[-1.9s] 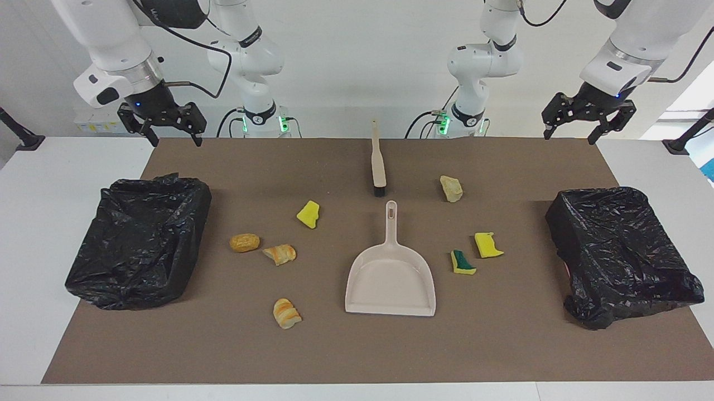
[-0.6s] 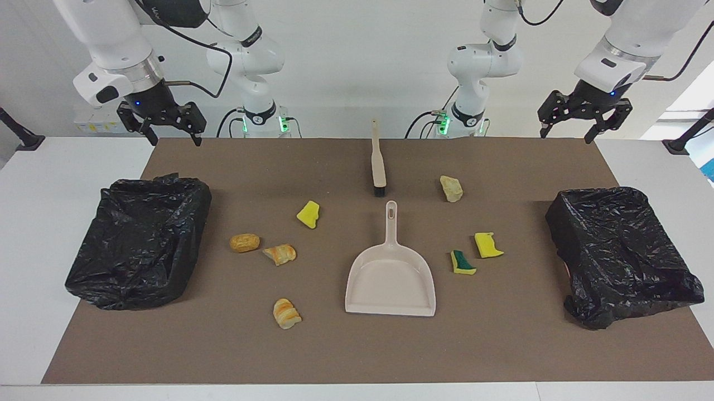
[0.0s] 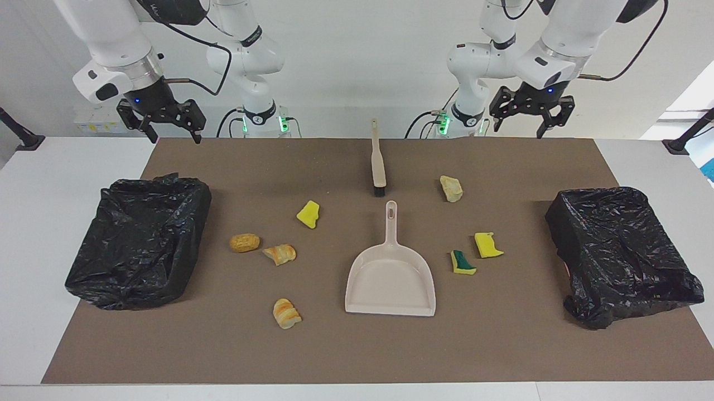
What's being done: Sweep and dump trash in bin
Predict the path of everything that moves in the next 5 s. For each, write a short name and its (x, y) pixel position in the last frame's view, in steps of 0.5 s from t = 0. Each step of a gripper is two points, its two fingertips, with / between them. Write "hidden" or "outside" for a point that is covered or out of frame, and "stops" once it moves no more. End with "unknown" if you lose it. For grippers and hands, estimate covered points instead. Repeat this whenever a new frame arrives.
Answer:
beige dustpan: (390, 274) (390, 274) (390, 274) (390, 274) (390, 274) (390, 274) (390, 274) (390, 274) (391, 274) (395, 275) (403, 266)
beige hand brush: (378, 164) (378, 164) (378, 164) (378, 164) (378, 164) (378, 164) (379, 164) (386, 164) (408, 165) (450, 169) (471, 171)
robot's left gripper: (498, 130)/(538, 135) (436, 123)/(472, 128) (398, 122)/(430, 125) (378, 129)/(407, 132) (364, 137)/(389, 139) (364, 137)/(386, 139) (368, 136)/(377, 137) (378, 140)/(385, 140) (405, 138)/(413, 137) (435, 138)/(443, 136) (445, 143)/(452, 139)
robot's right gripper: (157, 140)/(197, 141) (157, 141)/(197, 141) (160, 141)/(201, 141) (208, 155)/(247, 151) (279, 190)/(314, 184) (326, 214)/(359, 210) (364, 226)/(396, 223) (383, 221)/(405, 219) (381, 226)/(397, 225) (383, 226)/(394, 226) (383, 215)/(394, 213)

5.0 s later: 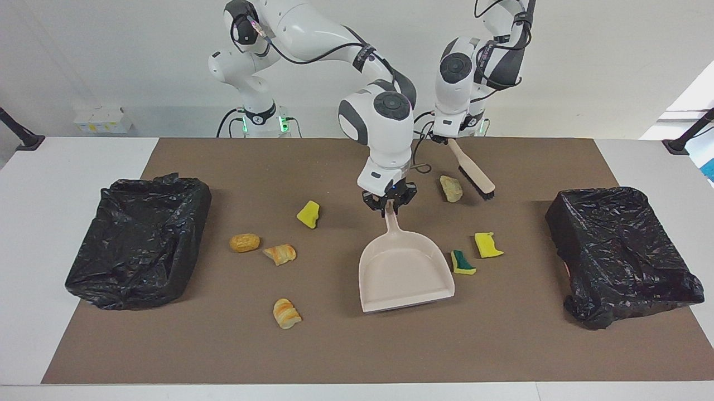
beige dustpan: (404, 266) (388, 253) (375, 239) (360, 226) (353, 219) (353, 216) (357, 215) (361, 215) stops
beige hand brush: (471, 170) (466, 178) (467, 190) (472, 198) (487, 210) (497, 222) (480, 223) (445, 216) (408, 205) (421, 200) (452, 189)
yellow sponge piece: (488, 245) (488, 245) (488, 245) (488, 245) (488, 245) (485, 244) (464, 238) (426, 226) (389, 214) (392, 224) (391, 225)
green and yellow sponge piece: (462, 263) (462, 263) (462, 263) (462, 263) (462, 263) (462, 263) (457, 262) (449, 260) stops
pale bread piece: (451, 188) (449, 190) (448, 197) (446, 204) stops
robot's left gripper: (445, 143)/(452, 139) (436, 157)/(441, 152) (434, 174)/(438, 168) (438, 188)/(441, 182) (449, 186)/(454, 180) (479, 191)/(486, 188) (479, 191)/(487, 192) (455, 184)/(463, 186) (409, 172)/(417, 173) (409, 167)/(417, 167) (425, 158)/(433, 154)
robot's right gripper: (383, 215)/(394, 214) (353, 206)/(362, 201) (329, 207)/(336, 199) (310, 212)/(313, 203) (307, 209)/(308, 200) (307, 209)/(308, 200) (312, 210)/(312, 201) (317, 212)/(318, 203) stops

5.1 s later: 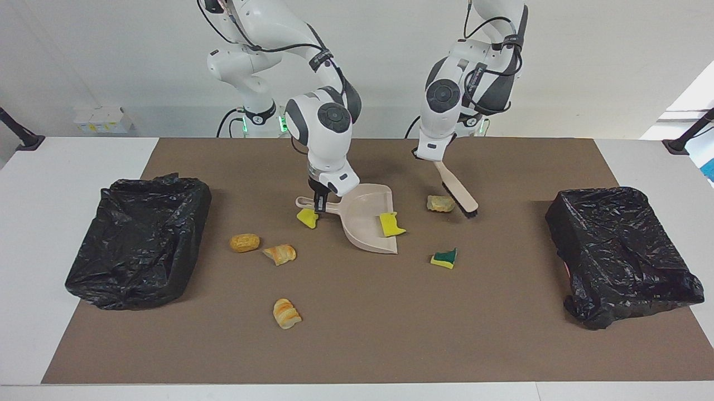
beige hand brush: (455, 188) (455, 195) (435, 205) (407, 205) (396, 206) (443, 232) (478, 250) (462, 239) (417, 212) (407, 203) (419, 193)
yellow sponge piece: (390, 225) (390, 225) (390, 225) (382, 230) (374, 235) (375, 235) (375, 235) (375, 235) (365, 232) (360, 228) (359, 228)
green and yellow sponge piece: (444, 258) (444, 258) (444, 258) (444, 258) (444, 258) (444, 258) (444, 258) (434, 254) (394, 230) (380, 220) (380, 220)
pale bread piece: (441, 203) (437, 204) (415, 207) (390, 208) (373, 209) (373, 209) (373, 209) (373, 209) (372, 209) (371, 203) (371, 202)
robot's left gripper: (427, 158)/(435, 154) (434, 166)/(441, 162) (409, 179)/(416, 176) (383, 174)/(390, 173) (379, 172)/(387, 171) (434, 196)/(443, 196) (483, 213)/(492, 215) (475, 205)/(483, 208) (427, 178)/(435, 181) (407, 169)/(415, 170) (412, 158)/(421, 158)

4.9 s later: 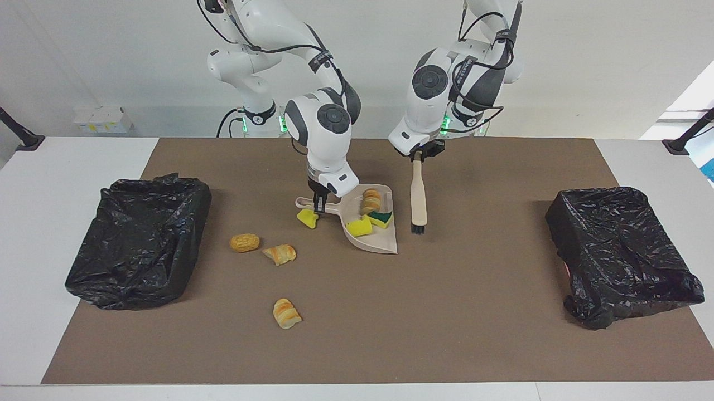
beige dustpan: (364, 215) (359, 219) (331, 215) (278, 205) (210, 189) (146, 185) (112, 201) (92, 214) (90, 214) (91, 205) (91, 201)
beige hand brush: (418, 195) (421, 184) (402, 166) (389, 161) stops
yellow sponge piece: (359, 227) (356, 231) (326, 226) (273, 219) (203, 203) (140, 199) (107, 214) (97, 231) (103, 233) (112, 225) (117, 221)
green and yellow sponge piece: (380, 219) (377, 224) (350, 218) (301, 208) (233, 193) (173, 193) (142, 212) (142, 239) (154, 247) stops
pale bread piece: (371, 202) (368, 206) (342, 200) (295, 188) (230, 172) (170, 172) (144, 191) (155, 216) (170, 224) stops
robot's left gripper: (412, 161)/(421, 161) (409, 151)/(417, 150) (393, 136)/(401, 135) (380, 132)/(388, 132) (378, 131)/(385, 131) (375, 133)/(388, 132) (397, 160)/(423, 161) (447, 158)/(483, 162) (511, 134)/(552, 139) (525, 135)/(567, 142) (526, 135)/(568, 141)
robot's right gripper: (317, 213)/(318, 205) (312, 216)/(313, 207) (279, 211)/(280, 202) (221, 202)/(224, 191) (148, 189)/(151, 179) (76, 181)/(79, 170) (16, 185)/(21, 175) (12, 187)/(20, 177) (15, 183)/(23, 173) (12, 170)/(20, 159) (16, 166)/(24, 155)

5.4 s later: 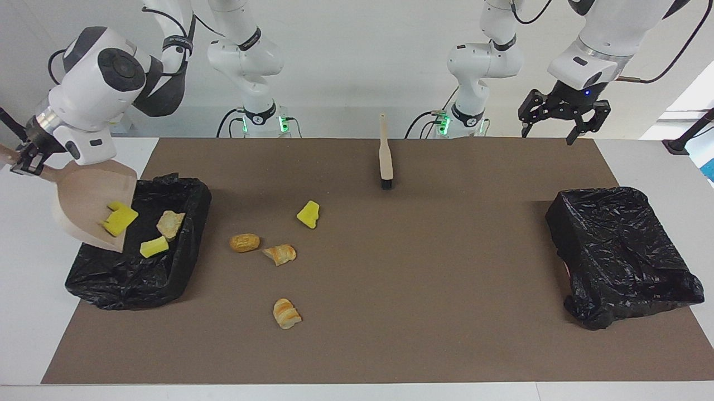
beige dustpan: (91, 198) (83, 202) (89, 201) (101, 201) (61, 185) (119, 196) (178, 202) (230, 222) (275, 236) (324, 244) (372, 261)
yellow sponge piece: (119, 219) (116, 222) (124, 222) (134, 223) (107, 241) stops
robot's right gripper: (16, 170)/(21, 159) (6, 176)/(10, 164) (13, 174)/(18, 162) (27, 179)/(31, 168) outside (47, 171)/(53, 162) (111, 178)/(119, 169) (182, 184)/(192, 177) (251, 186)/(262, 183) (316, 192)/(327, 191) (365, 211)/(375, 211)

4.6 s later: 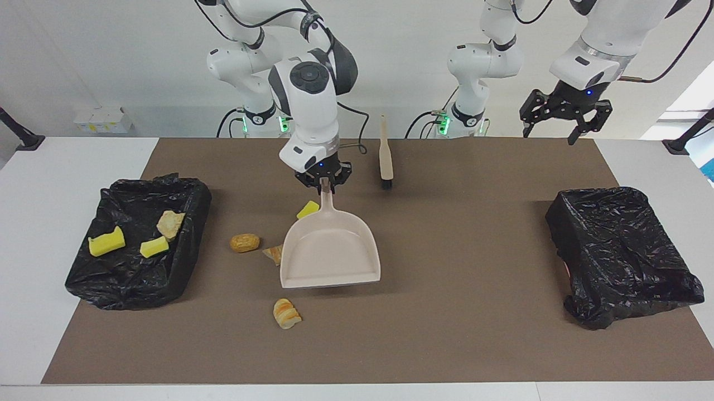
beige dustpan: (329, 245) (376, 263) (391, 263) stops
beige hand brush: (385, 157) (385, 157) (385, 157) hidden hidden (385, 157) (385, 157) (385, 157) (380, 157) (378, 159) (357, 168)
robot's left gripper: (528, 135)/(570, 141) (528, 135)/(570, 141) (528, 135)/(570, 141) (528, 135)/(570, 141) (528, 135)/(570, 141) (522, 134)/(563, 140) (482, 157)/(521, 165) (422, 192)/(457, 199) (389, 211)/(420, 217) (381, 211)/(411, 216) (379, 214)/(402, 218)
robot's right gripper: (321, 193)/(332, 192) (369, 213)/(379, 212) (383, 215)/(393, 214) (384, 207)/(406, 206) (378, 190)/(407, 188) (379, 148)/(406, 149) (371, 132)/(397, 133) (372, 131)/(392, 132) (379, 133)/(386, 134) (380, 134)/(387, 134) (363, 139)/(370, 140)

